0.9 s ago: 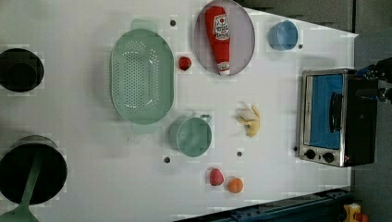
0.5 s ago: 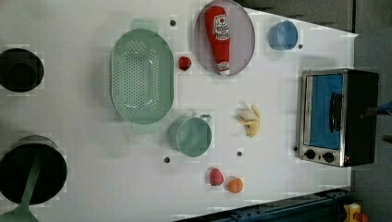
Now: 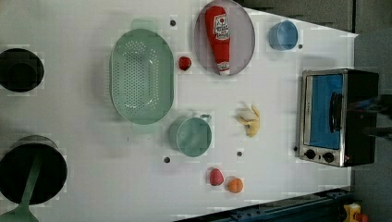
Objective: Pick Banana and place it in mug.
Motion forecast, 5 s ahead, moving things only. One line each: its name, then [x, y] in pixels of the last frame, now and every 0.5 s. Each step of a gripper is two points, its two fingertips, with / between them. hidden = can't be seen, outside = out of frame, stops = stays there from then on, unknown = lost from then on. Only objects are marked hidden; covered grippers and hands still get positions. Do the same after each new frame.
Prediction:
peeled toy banana: [250, 121] [250, 121] [250, 121] [250, 121] [249, 120] [252, 113] [280, 112] [307, 110] [307, 114] [256, 118] [220, 119]
robot gripper: [350, 106]/[364, 131] [278, 127]/[299, 136] [266, 120]/[280, 122] [253, 113]/[264, 114] [240, 130]/[256, 129] [248, 123]/[256, 125] [273, 124]/[283, 125] [298, 124]/[310, 125] [296, 129]/[308, 131] [246, 132]/[257, 134] [212, 133]/[222, 133]

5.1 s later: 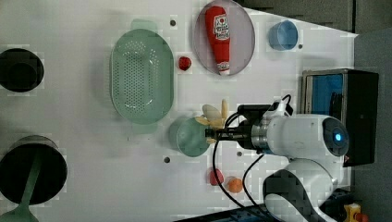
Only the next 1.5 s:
peeled toy banana: [213, 120] [203, 127] [193, 134] [187, 138]
robot gripper: [205, 133]/[214, 134] [222, 126]/[232, 127] [239, 119]/[250, 121] [249, 115]/[260, 118]

